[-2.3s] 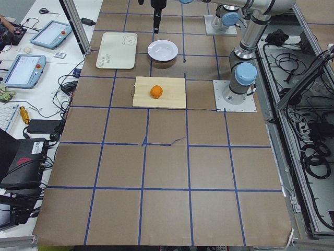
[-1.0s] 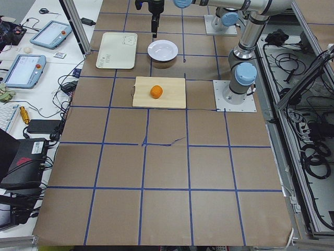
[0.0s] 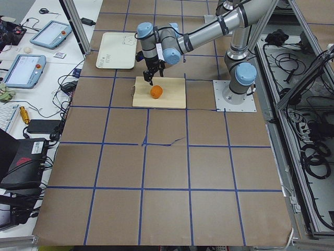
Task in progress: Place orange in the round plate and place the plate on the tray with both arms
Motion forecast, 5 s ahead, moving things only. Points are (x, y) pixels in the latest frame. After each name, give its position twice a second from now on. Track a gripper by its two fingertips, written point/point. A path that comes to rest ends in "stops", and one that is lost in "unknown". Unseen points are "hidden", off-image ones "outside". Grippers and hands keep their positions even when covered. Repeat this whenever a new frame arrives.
orange: (157, 92) (156, 86) (156, 80) (157, 72) (160, 59) (163, 47) (163, 50) stops
robot's left gripper: (152, 84)/(162, 76) (153, 94)/(162, 87) (152, 93)/(160, 87) (156, 74)/(160, 66) (161, 55)/(161, 48) (165, 50)/(163, 43) (164, 50)/(162, 41) (161, 39)/(159, 29) (168, 24)/(166, 14) (167, 23)/(167, 14) (160, 29)/(160, 20)
robot's right gripper: outside outside outside outside outside outside outside outside outside (155, 17)/(155, 13) (160, 34)/(161, 32)

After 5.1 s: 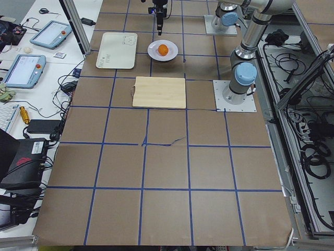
orange: (163, 50) (163, 50) (163, 50) (163, 50) (163, 50) (160, 49) (154, 46) (138, 39) (128, 41) (120, 46) (120, 48)
round white plate: (163, 50) (163, 50) (163, 50) (163, 50) (163, 50) (160, 49) (154, 46) (138, 39) (128, 42) (120, 46) (119, 47)
robot's right gripper: (161, 36)/(162, 34) (162, 42)/(164, 40) (164, 46)/(165, 44) (165, 48)/(166, 46) (165, 48)/(166, 47) (164, 46)/(164, 46) (157, 42)/(157, 42) (143, 35)/(143, 34) (126, 37)/(126, 37) (125, 42)/(125, 42) (126, 43)/(126, 43)

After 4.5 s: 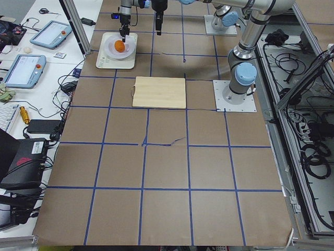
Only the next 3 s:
robot's right gripper: (125, 42)/(126, 42) (126, 43)/(126, 43) (122, 39)/(125, 38) (122, 25)/(126, 21) (139, 3)/outside outside outside

